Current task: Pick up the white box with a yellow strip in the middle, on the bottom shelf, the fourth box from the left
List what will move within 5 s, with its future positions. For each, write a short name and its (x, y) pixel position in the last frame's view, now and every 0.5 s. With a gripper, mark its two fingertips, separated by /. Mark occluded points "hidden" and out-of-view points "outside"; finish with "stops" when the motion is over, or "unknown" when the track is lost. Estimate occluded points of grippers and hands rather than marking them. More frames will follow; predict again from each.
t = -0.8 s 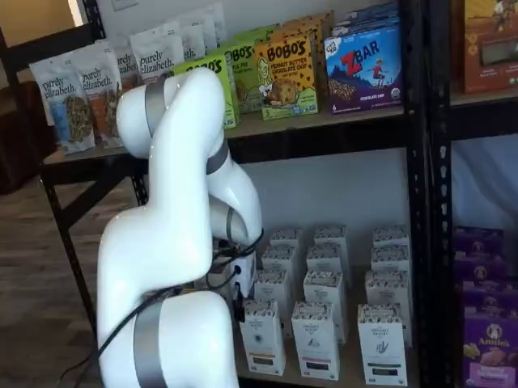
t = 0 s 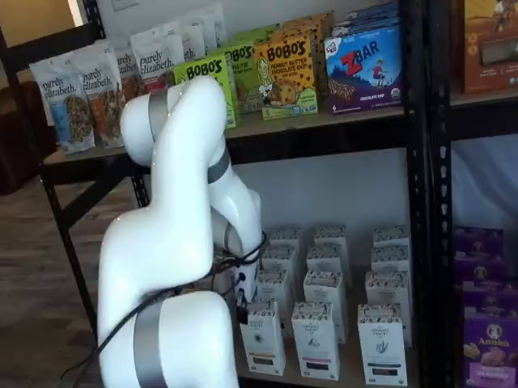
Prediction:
gripper: (243, 315)/(251, 289) (246, 316)/(253, 290) (249, 314)/(257, 288) (254, 313)/(261, 289) (257, 317)/(263, 293) (256, 321)/(263, 298) (256, 325)/(262, 301) (256, 325)/(262, 305) stops

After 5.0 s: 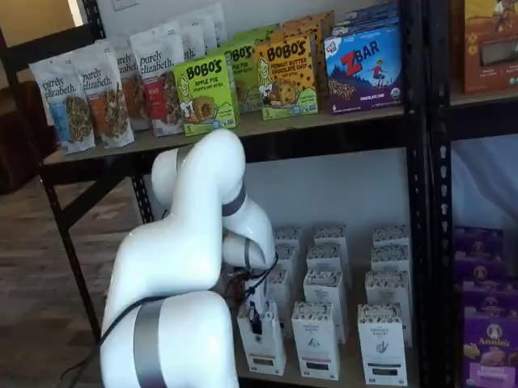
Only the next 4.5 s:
white box with yellow strip: (261, 338) (257, 339) (247, 344) (240, 350) (236, 353) (234, 349) (231, 337) (228, 323) (225, 308) (223, 299)
gripper: (257, 322)/(261, 309) (251, 322)/(255, 309) (241, 328)/(246, 314) (234, 333)/(239, 318) (230, 335)/(235, 320) (226, 332)/(232, 316) (223, 320)/(229, 304) (219, 307)/(226, 290) (214, 290)/(221, 273) unknown

